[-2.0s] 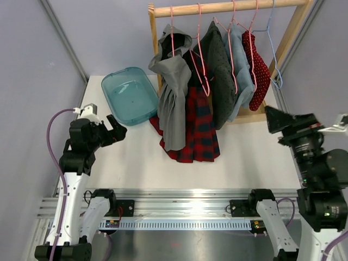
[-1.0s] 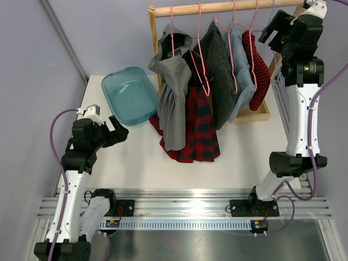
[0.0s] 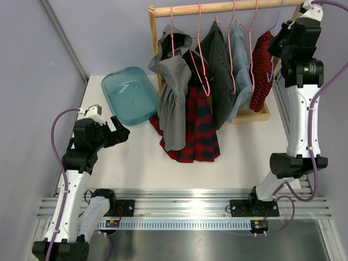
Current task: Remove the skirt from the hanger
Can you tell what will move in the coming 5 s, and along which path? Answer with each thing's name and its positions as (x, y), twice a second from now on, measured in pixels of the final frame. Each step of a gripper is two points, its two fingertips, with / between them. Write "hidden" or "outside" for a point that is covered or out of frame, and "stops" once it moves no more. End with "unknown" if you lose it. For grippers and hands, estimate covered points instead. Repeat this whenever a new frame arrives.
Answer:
red polka-dot skirt: (262, 71) (267, 90) (264, 115) (261, 130) (260, 130) (257, 130) (251, 140) (222, 185) (205, 182) (174, 156) (129, 102)
blue wire hanger: (274, 41) (289, 65) (291, 96) (286, 114) (284, 115) (285, 115) (284, 101) (278, 60) (270, 41) (271, 45) (275, 44)
robot's left gripper: (111, 136)/(129, 131) (143, 105)/(162, 111) (227, 140)/(241, 163) (248, 143)/(263, 165) (256, 150)/(269, 172) (262, 158)/(262, 158) (223, 200)/(223, 200) (192, 202)/(192, 202) (171, 191)/(171, 191) (156, 133)/(156, 133) (118, 36)/(118, 36)
robot's right gripper: (272, 41)/(272, 41) (287, 61)/(287, 61) (291, 98)/(291, 98) (282, 114)/(282, 114) (282, 114)/(282, 114) (284, 114)/(284, 114) (285, 101)/(285, 101) (279, 52)/(279, 52) (266, 42)/(266, 42) (263, 57)/(283, 67) (264, 87)/(283, 98)

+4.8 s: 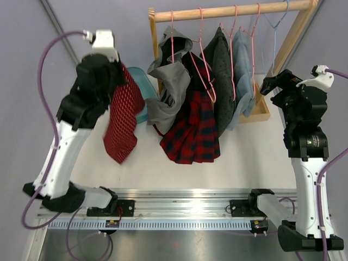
red polka-dot skirt: (124, 111) (138, 81) (136, 95) stops
light blue denim skirt: (241, 79) (241, 75) (243, 79) (241, 80) (241, 82) (247, 88) (250, 107) (253, 116) (253, 117) (232, 142) (214, 172)
dark grey dotted skirt: (221, 80) (220, 77) (222, 80) (220, 78) (219, 75) (223, 72) (223, 69) (223, 69) (224, 69) (224, 69) (222, 75)
blue wire hanger: (272, 44) (279, 46) (271, 44) (273, 44) (274, 45) (272, 45) (269, 41) stops
pink wire hanger: (251, 50) (250, 49) (250, 49) (251, 49) (254, 49) (261, 53) (264, 69) (266, 78) (265, 79) (265, 67) (269, 52)
robot's left gripper: (119, 66)/(119, 66) (114, 43)/(137, 42) (118, 109)/(138, 107) (119, 136)/(138, 135) (122, 137)/(141, 137) (154, 101)/(175, 111) (229, 134)/(245, 156) (240, 135)/(256, 157) (258, 154)/(258, 154) (223, 199)/(223, 199) (203, 218)/(203, 218)
robot's right gripper: (266, 79)/(286, 90) (258, 99)/(276, 109) (267, 64)/(287, 72) (248, 54)/(258, 60) (251, 55)/(251, 55) (262, 50)/(262, 50) (269, 75)/(269, 75) (271, 84)/(271, 84) (270, 84)/(270, 84) (268, 79)/(268, 79) (281, 47)/(281, 47)

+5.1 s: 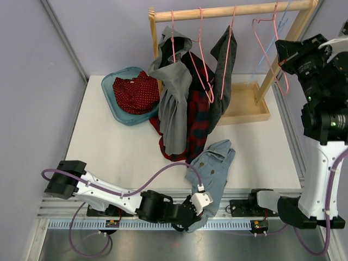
light blue denim skirt: (210, 181) (208, 176) (178, 160) (113, 110) (138, 69) (137, 78) stops
dark grey dotted skirt: (221, 77) (219, 77) (222, 82) (224, 82) (226, 81) (228, 82) (228, 82) (225, 76) (237, 75) (236, 91) (242, 103)
blue wire hanger: (270, 41) (272, 41) (277, 43) (277, 44) (278, 44) (276, 42) (275, 39) (271, 38) (277, 38) (282, 39) (280, 39)
pink wire hanger: (271, 48) (256, 46) (249, 46) (254, 47) (254, 48) (250, 46) (251, 44) (265, 42) (276, 39) stops
pink wire hanger: (228, 51) (227, 48) (230, 51) (230, 51) (229, 50) (229, 49) (230, 49) (236, 49) (247, 44) (255, 59) (264, 75)
robot's left gripper: (201, 218)/(201, 218) (189, 204)/(189, 204) (152, 134)/(152, 134) (111, 28)/(111, 28) (111, 45)/(134, 43) (89, 92)/(112, 84) (106, 137)/(126, 133) (107, 137)/(127, 132) (109, 135)/(129, 131) (170, 108)/(190, 120) (223, 141)/(239, 161)
robot's right gripper: (279, 42)/(279, 42) (260, 51)/(260, 51) (259, 65)/(275, 77) (258, 90)/(276, 100) (253, 105)/(270, 114) (255, 85)/(273, 91) (236, 45)/(251, 52) (234, 54)/(235, 55) (240, 45)/(240, 45) (247, 64)/(247, 64) (255, 79)/(255, 79)

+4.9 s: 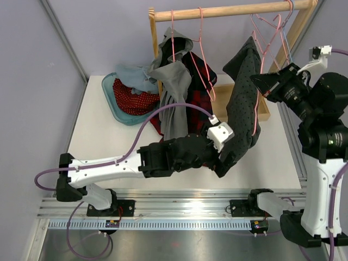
dark grey dotted skirt: (241, 103) (249, 104) (233, 135) (214, 181) stops
blue wire hanger: (280, 39) (276, 41) (278, 41) (281, 43) (285, 39) (283, 37) (284, 38) (288, 38) (291, 39) (288, 39) (287, 41)
pink wire hanger: (275, 40) (273, 42) (273, 42) (278, 46) (285, 39) (282, 39) (282, 39) (285, 40) (287, 41) (284, 41) (283, 42)
pink wire hanger: (263, 73) (270, 86) (264, 83) (260, 47) (256, 44) (258, 53) (255, 67) (232, 51) (228, 39) (220, 47) (238, 51)
robot's left gripper: (220, 141)/(236, 161) (238, 153)/(238, 153) (212, 196)/(213, 196) (190, 210)/(191, 210) stops
robot's right gripper: (253, 76)/(253, 76) (258, 87)/(258, 87) (255, 85)/(255, 85) (252, 41)/(252, 41) (233, 46)/(233, 46) (236, 55)/(236, 55) (233, 71)/(233, 71) (217, 55)/(217, 55) (216, 30)/(216, 30) (213, 46)/(213, 46) (239, 47)/(240, 63)

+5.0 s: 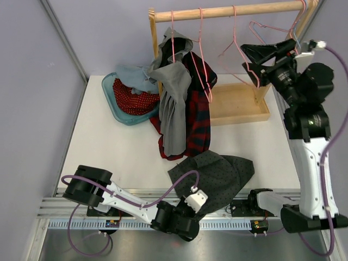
dark grey dotted skirt: (213, 182) (215, 175) (148, 161) (123, 87) (138, 85) (136, 87) stops
red and black plaid skirt: (188, 113) (188, 113) (188, 113) (189, 116) (190, 116) (190, 116) (190, 116) (190, 116) (192, 116) (198, 114) (206, 111)
pink wire hanger: (239, 52) (228, 42) (221, 52) (222, 46) (227, 56) (219, 47) (231, 53) (222, 49) (225, 50) (226, 51) (230, 52)
pink wire hanger: (200, 57) (200, 57) (198, 57) (200, 57) (200, 57) (200, 57) (200, 57) (200, 57) (203, 56) (210, 56) (219, 55)
robot's left gripper: (192, 209)/(192, 209) (194, 191)/(194, 191) (132, 127)/(133, 127) (98, 42)/(99, 42) (106, 57)/(127, 53) (99, 114)/(121, 108) (102, 143)/(122, 138) (103, 142)/(123, 138) (104, 142)/(124, 137) (106, 141)/(126, 138) (133, 111)/(155, 114)
robot's right gripper: (243, 47)/(244, 63) (283, 76)/(297, 92) (285, 97)/(302, 111) (272, 108)/(290, 121) (265, 116)/(284, 123) (257, 70)/(276, 66) (210, 46)/(230, 48) (198, 54)/(211, 55) (200, 56)/(200, 56) (208, 54)/(208, 54) (216, 47)/(216, 47)

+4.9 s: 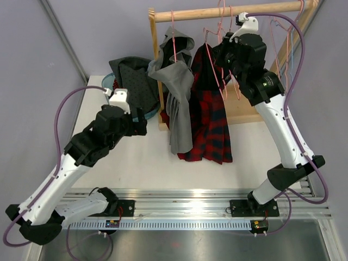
red and black plaid skirt: (204, 111) (211, 112) (213, 122) (214, 127) (217, 135) (225, 153) (209, 154) (178, 145) (133, 122) (114, 95) (118, 78)
pink wire hanger: (231, 52) (229, 52) (231, 52) (225, 49) stops
pink wire hanger: (217, 52) (226, 63) (232, 72) (234, 78) (234, 81) (230, 80) (242, 101) (258, 150) (248, 182) (240, 185) (230, 177)
robot's left gripper: (124, 120)/(146, 121) (174, 122)/(195, 133) (207, 128)/(226, 142) (227, 134)/(227, 134) (229, 151)/(229, 151) (245, 183)/(245, 184) (208, 166)/(208, 166) (154, 110)/(154, 110) (101, 57)/(101, 57) (81, 30)/(81, 30) outside
robot's right gripper: (215, 49)/(215, 49) (224, 60)/(224, 60) (228, 69)/(228, 69) (231, 72)/(231, 72) (230, 78)/(230, 78) (224, 76)/(224, 76) (234, 89)/(234, 89) (269, 159)/(269, 159) (251, 187)/(251, 187) (242, 190)/(242, 190) (226, 178)/(226, 178)

